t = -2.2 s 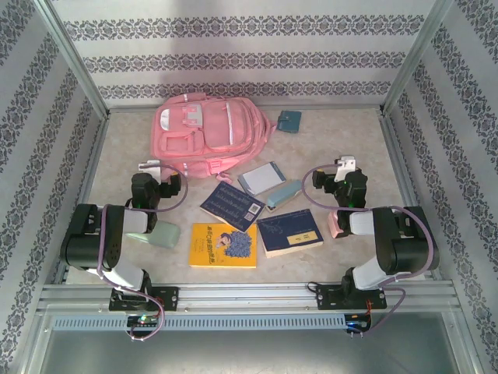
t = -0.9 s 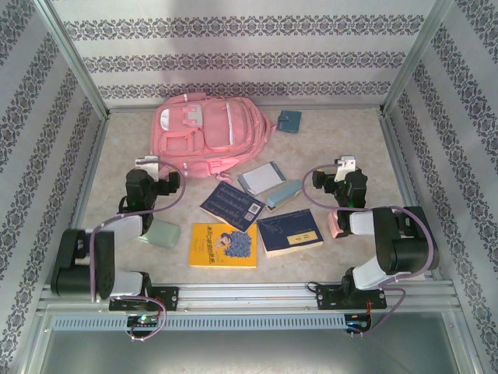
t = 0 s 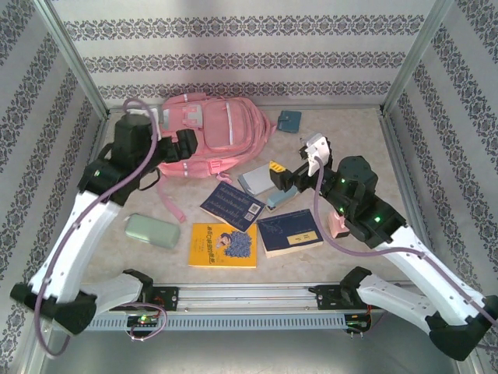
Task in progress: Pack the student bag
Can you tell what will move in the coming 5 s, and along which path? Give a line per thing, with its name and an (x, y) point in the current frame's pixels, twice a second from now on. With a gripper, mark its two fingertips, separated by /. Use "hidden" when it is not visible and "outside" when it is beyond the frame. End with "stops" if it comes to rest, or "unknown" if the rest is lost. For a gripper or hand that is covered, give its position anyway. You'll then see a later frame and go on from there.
pink backpack: (210, 136) (210, 136) (210, 136) (210, 136) (210, 136) (215, 137) (237, 147) (237, 167) stops
robot's left gripper: (159, 141)/(190, 137) (171, 159)/(199, 149) (203, 138)/(224, 131) (227, 127)/(242, 121) (235, 129)/(235, 128) (226, 116)/(226, 116) (237, 126)/(237, 126) (250, 154)/(250, 154) (261, 159)/(262, 159) (263, 159)/(263, 159) (256, 156)/(261, 157)
robot's right gripper: (273, 160)/(301, 140) (311, 162)/(339, 166) (321, 182)/(348, 195) (301, 188)/(323, 197) (297, 187)/(314, 195) (299, 166)/(318, 173) (288, 140)/(308, 149) (291, 155)/(304, 162) (277, 162)/(285, 170) (268, 162)/(276, 169) (266, 165)/(267, 165)

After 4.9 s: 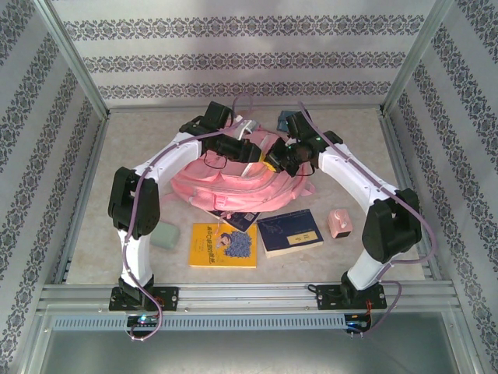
pink backpack: (239, 170) (243, 166) (245, 162) (241, 160) (237, 158) (236, 160) (234, 161) stops
robot's left gripper: (259, 159)/(262, 159) (220, 143)/(231, 145) (211, 168)/(217, 170) (224, 199)/(232, 207) (216, 203)/(230, 216) (219, 205)/(230, 215) (215, 201)/(227, 210) (215, 198)/(226, 205) (216, 198)/(218, 199) (219, 200)/(220, 200) (223, 206)/(223, 206)
robot's right gripper: (266, 164)/(266, 165) (267, 160)/(268, 160) (262, 146)/(263, 146) (258, 141)/(258, 142) (256, 142)/(256, 142) (254, 146)/(255, 147) (252, 147)/(253, 148) (251, 149)/(252, 149) stops

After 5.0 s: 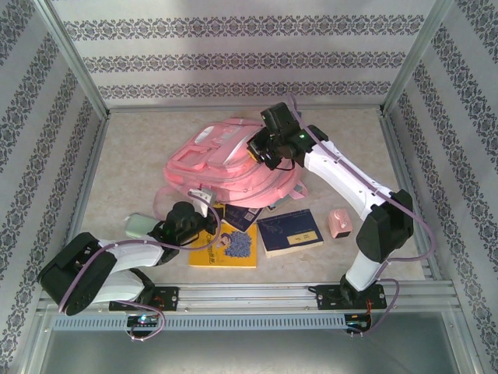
pink backpack: (233, 164) (230, 163) (221, 161) (228, 154) (227, 158) (221, 164) (218, 165) (218, 165) (217, 166) (215, 165) (213, 171)
robot's left gripper: (223, 206)/(224, 206) (238, 206)/(238, 206) (243, 203)/(243, 203) (231, 178)/(231, 179) (212, 195)/(212, 195) (202, 203)/(203, 203) (201, 205)/(202, 205) (204, 206)/(204, 206) (212, 206)/(212, 206) (214, 204)/(214, 205) (205, 215)/(205, 215)
robot's right gripper: (251, 153)/(251, 153) (248, 154)/(248, 154) (240, 153)/(240, 154) (245, 138)/(245, 139) (239, 138)/(253, 146) (249, 193)/(254, 176) (249, 198)/(247, 182) (243, 191)/(243, 190) (236, 189)/(236, 188) (223, 194)/(225, 185) (223, 164)/(227, 148)

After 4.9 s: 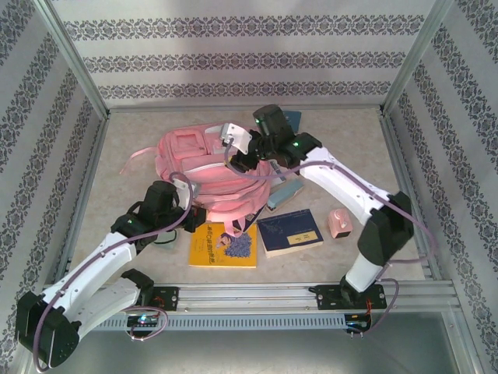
pink backpack: (213, 171) (212, 174) (211, 176) (218, 175) (255, 187) (264, 191) (265, 191) (264, 188) (258, 182) (254, 178) (254, 179)
robot's left gripper: (207, 213)/(207, 213) (200, 221)/(200, 222) (197, 221)/(198, 221) (195, 208)/(195, 208) (200, 195)/(200, 195) (207, 199)/(207, 199) (208, 198)/(208, 199) (207, 198)/(208, 198) (209, 201)/(209, 201) (215, 205)/(215, 205) (221, 212)/(221, 213)
robot's right gripper: (225, 162)/(230, 145) (213, 176)/(215, 163) (208, 182)/(208, 179) (213, 161)/(213, 160) (236, 160)/(237, 160) (233, 178)/(236, 175) (234, 178)/(239, 175) (236, 177)/(237, 177) (237, 168)/(237, 168) (232, 171)/(234, 171) (235, 167)/(246, 166)

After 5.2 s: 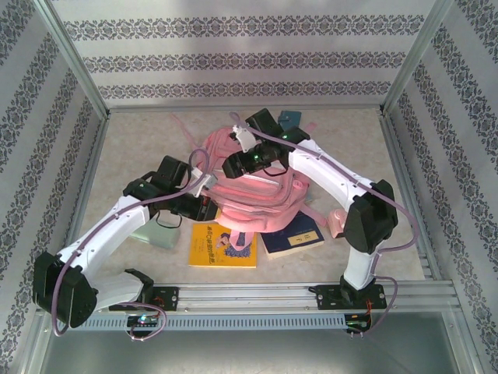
robot's left gripper: (219, 214)/(219, 214) (216, 220)/(216, 220) (215, 220)/(215, 220) (217, 217)/(217, 217) (227, 219)/(227, 219) (234, 213)/(235, 213) (241, 216)/(242, 216) (246, 218)/(250, 219) (258, 217)/(269, 221) (234, 189)/(250, 191) (211, 184)/(228, 181)
robot's right gripper: (226, 172)/(241, 167) (224, 198)/(234, 185) (228, 190)/(228, 190) (225, 187)/(226, 186) (225, 187)/(226, 186) (224, 188)/(225, 187) (229, 192)/(244, 181) (251, 188)/(275, 175) (281, 168)/(312, 161) (273, 204)/(287, 199) (246, 229)/(255, 225)

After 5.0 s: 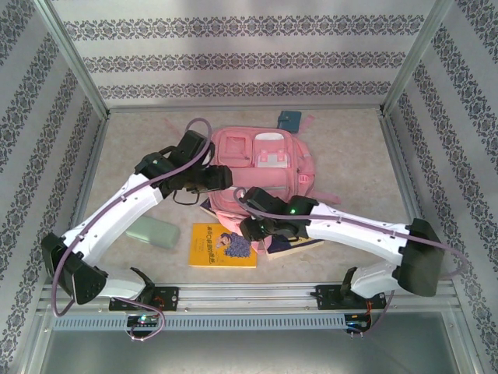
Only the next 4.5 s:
pink backpack: (259, 178) (258, 178) (257, 177) (258, 176) (261, 174) (265, 173) (263, 173) (261, 172) (253, 170) (245, 167)
robot's left gripper: (211, 184)/(228, 181) (201, 187)/(218, 183) (197, 200)/(215, 196) (209, 211)/(224, 201) (225, 207)/(228, 204) (228, 199)/(228, 199) (227, 198)/(227, 198) (221, 192)/(221, 192) (207, 179)/(207, 179) (196, 182)/(207, 169)
robot's right gripper: (246, 230)/(256, 225) (244, 223)/(253, 220) (248, 220)/(249, 219) (253, 212)/(253, 212) (259, 214)/(259, 214) (261, 219)/(263, 218) (266, 223)/(266, 222) (271, 219)/(271, 219) (286, 207)/(286, 207) (268, 199)/(268, 200)

